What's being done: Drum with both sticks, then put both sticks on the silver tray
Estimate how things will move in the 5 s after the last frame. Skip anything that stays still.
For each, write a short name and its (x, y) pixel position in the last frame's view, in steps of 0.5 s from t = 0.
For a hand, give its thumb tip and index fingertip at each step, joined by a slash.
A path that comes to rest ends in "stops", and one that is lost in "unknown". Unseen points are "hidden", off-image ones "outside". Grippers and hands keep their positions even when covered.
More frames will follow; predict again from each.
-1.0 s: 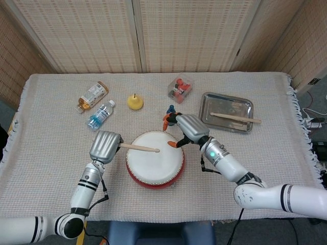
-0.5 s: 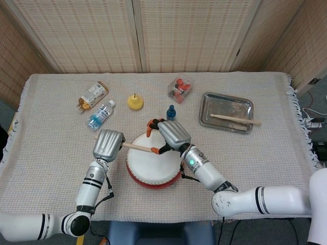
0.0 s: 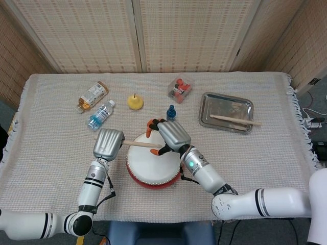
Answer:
wooden drumstick: (128, 142) (130, 143) (132, 144) (133, 145) (133, 145) (133, 145) (133, 145) (133, 144) (134, 143) (138, 140) (147, 137)
left robot hand: (123, 138)/(118, 144) (127, 139)/(121, 145) (128, 141)/(123, 146) (129, 141)/(123, 146) (129, 141)/(124, 146) (129, 141)/(124, 146) (130, 141)/(124, 146) (129, 142)/(127, 142) (129, 143)/(134, 131) (125, 143)/(134, 122) (114, 143)/(124, 116)
right robot hand: (151, 151)/(148, 137) (145, 151)/(143, 139) (140, 150)/(139, 141) (139, 149)/(140, 143) (139, 149)/(139, 142) (139, 149)/(138, 141) (139, 149)/(140, 143) (139, 148)/(141, 142) (140, 145)/(142, 140) (145, 142)/(147, 137) (154, 139)/(156, 134)

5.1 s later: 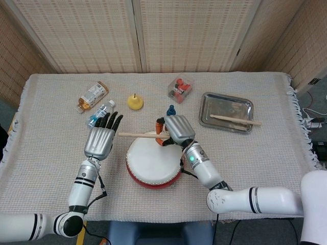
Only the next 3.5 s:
wooden drumstick: (149, 136) (196, 121) (224, 114) (232, 113) (230, 114) (231, 106) stops
left robot hand: (112, 143)/(122, 115) (92, 140)/(99, 110) (81, 142)/(85, 111) (74, 145)/(76, 114) (69, 145)/(71, 114) (67, 145)/(68, 115) (58, 146)/(57, 115) (51, 157)/(48, 126)
right robot hand: (156, 139)/(158, 133) (203, 127)/(207, 121) (230, 119)/(234, 114) (238, 118)/(241, 113) (235, 118)/(237, 111) (239, 111)/(238, 95) (246, 120)/(246, 99) (270, 150)/(276, 124)

